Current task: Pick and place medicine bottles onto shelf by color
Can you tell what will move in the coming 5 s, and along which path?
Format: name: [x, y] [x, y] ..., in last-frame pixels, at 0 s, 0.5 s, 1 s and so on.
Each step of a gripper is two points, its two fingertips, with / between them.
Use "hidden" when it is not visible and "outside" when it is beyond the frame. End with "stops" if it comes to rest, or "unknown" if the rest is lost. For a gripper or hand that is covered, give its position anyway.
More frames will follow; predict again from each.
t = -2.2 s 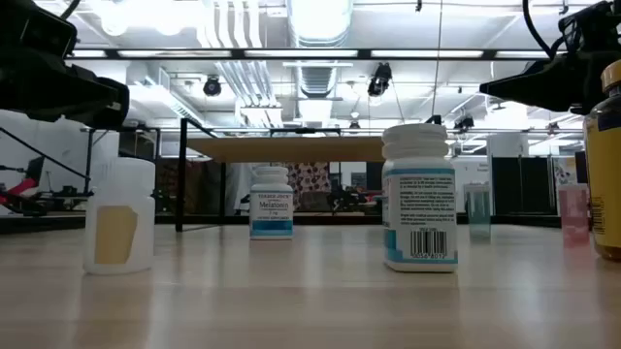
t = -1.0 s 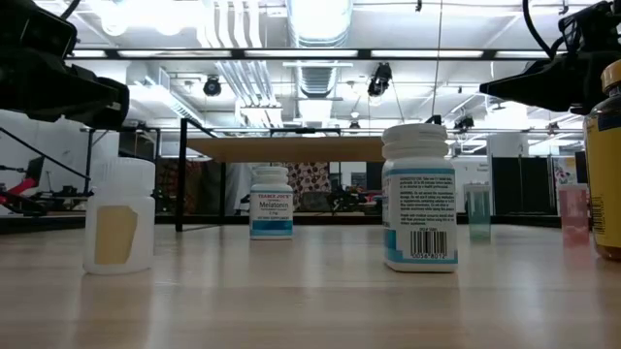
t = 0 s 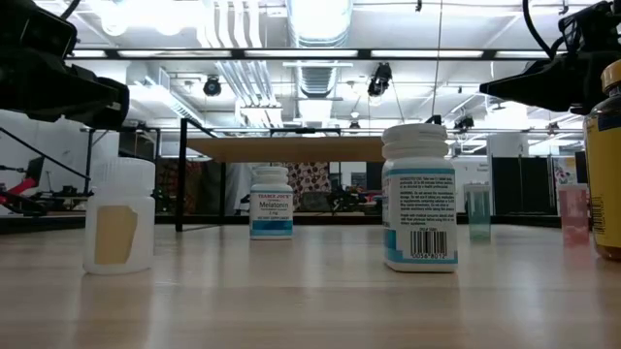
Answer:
robot's left gripper: [109, 109]/[109, 109] [109, 109]/[109, 109] outside outside outside outside outside [286, 39]/[286, 39] [282, 124]/[286, 120] [276, 159]/[283, 162] [273, 168]/[279, 171]
robot's right gripper: [487, 106]/[479, 102] [487, 107]/[478, 101] [484, 101]/[478, 104] [483, 95]/[478, 107] [483, 96]/[478, 107] [482, 83]/[477, 94] [482, 67]/[477, 78] stops

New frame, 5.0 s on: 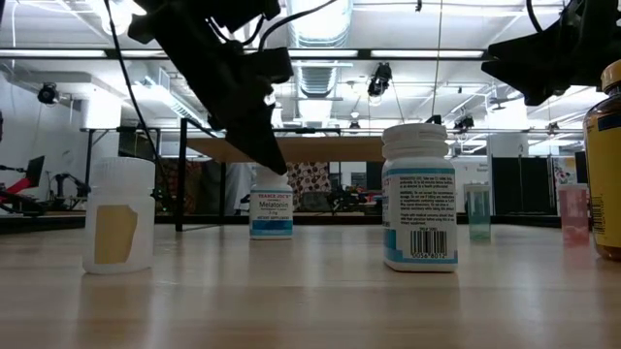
white melatonin bottle: [272, 203] [270, 203] [268, 191] [262, 161] [257, 132] [255, 121] stops
robot's left gripper: [273, 168]/[279, 171] [265, 179]/[268, 182] [276, 152]/[278, 149] [270, 50]/[268, 49] [252, 103]/[251, 101] [253, 110]/[252, 109] [251, 113]/[250, 112] [255, 82]/[255, 79] [251, 121]/[251, 122] [242, 126]/[242, 126] [255, 102]/[255, 103]

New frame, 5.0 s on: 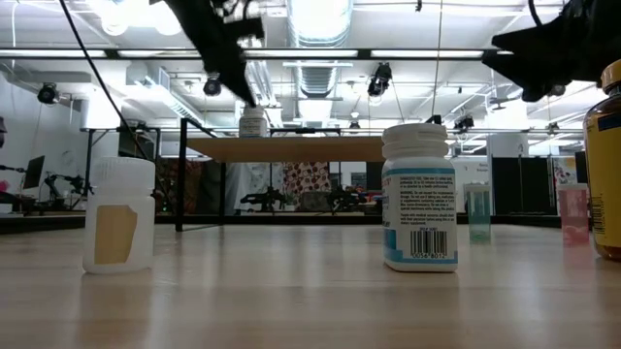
robot's left gripper: [255, 102]/[255, 103] [307, 32]/[307, 32] [291, 20]/[291, 20] [266, 14]/[266, 15] [260, 16]/[260, 16] stops
robot's right gripper: [486, 56]/[478, 69] [480, 9]/[469, 27] [438, 5]/[429, 21] [412, 52]/[404, 63] [413, 110]/[404, 114] [412, 149]/[402, 148] [410, 177]/[399, 172] [410, 199]/[397, 189] [408, 202]/[401, 196] [409, 191]/[404, 189] [370, 85]/[368, 87]

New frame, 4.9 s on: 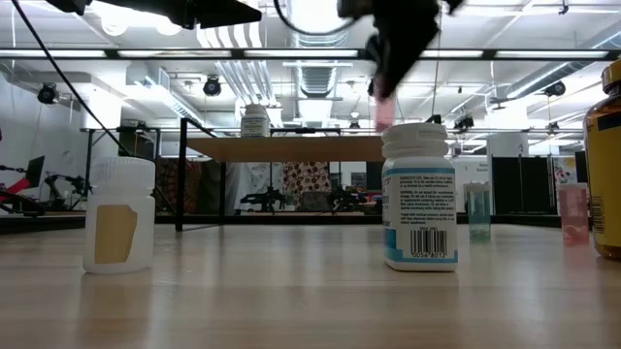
pink translucent pill vial: [385, 110] [363, 103] [356, 128] stops
robot's left gripper: [260, 15]/[260, 16] [260, 16]/[260, 16] [260, 16]/[260, 16] [260, 15]/[260, 16] [260, 16]/[260, 16] [260, 15]/[260, 15] [260, 15]/[260, 15] [260, 14]/[261, 14] outside outside [263, 9]/[263, 7]
robot's right gripper: [381, 96]/[378, 100] [363, 97]/[365, 98] [355, 124]/[358, 125] [356, 129]/[359, 129] [355, 129]/[358, 129] [354, 129]/[357, 129] [352, 108]/[356, 109] [348, 59]/[349, 68] [372, 49]/[364, 59] [425, 31]/[412, 38] [441, 39]/[427, 45]

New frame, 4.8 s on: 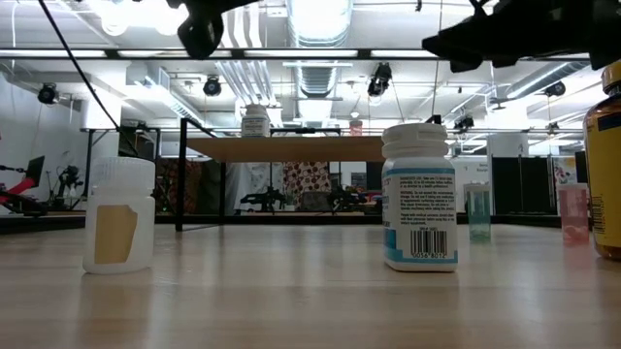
white bottle with tan label: [119, 216] [119, 216] [119, 216] [119, 216] [121, 213] [128, 195] [196, 109] [265, 77] [301, 83] [316, 89] [306, 116]
robot's left gripper: outside [247, 36]/[247, 34] [181, 69]/[173, 51] [144, 152]/[104, 135] [157, 184]/[119, 178] [154, 170]/[137, 165] [202, 85]/[191, 70] [282, 62]/[279, 53] [298, 82]/[298, 78] [316, 80]/[316, 79] [304, 109]/[305, 109]
robot's right gripper: [437, 35]/[424, 41] [441, 41]/[427, 46] [442, 44]/[427, 50] [442, 42]/[427, 49] [442, 43]/[427, 50] [441, 42]/[427, 49] [441, 43]/[427, 50] [442, 41]/[428, 48] [443, 44]/[429, 50] stops

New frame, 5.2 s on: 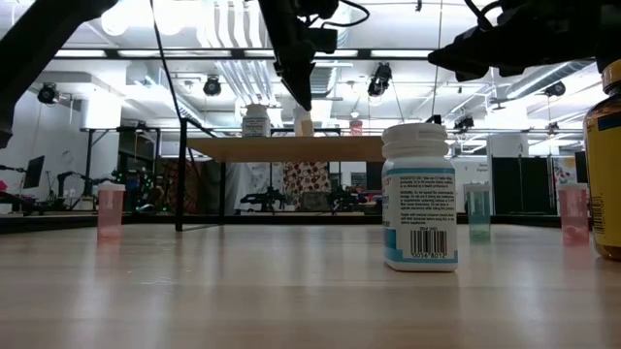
pink translucent pill vial: [111, 212] [111, 212] [111, 212] [111, 212] [111, 212] [110, 212] [108, 212] [122, 194] [184, 115] [251, 64] [233, 97]
robot's left gripper: [305, 110]/[306, 109] [307, 98]/[308, 98] [312, 36]/[311, 27] [232, 80]/[229, 70] [93, 164]/[105, 167] [112, 171]/[126, 171] [103, 187]/[117, 189] [110, 186]/[117, 186] [193, 73]/[202, 63] [249, 56]/[253, 52] [228, 90]/[233, 89]

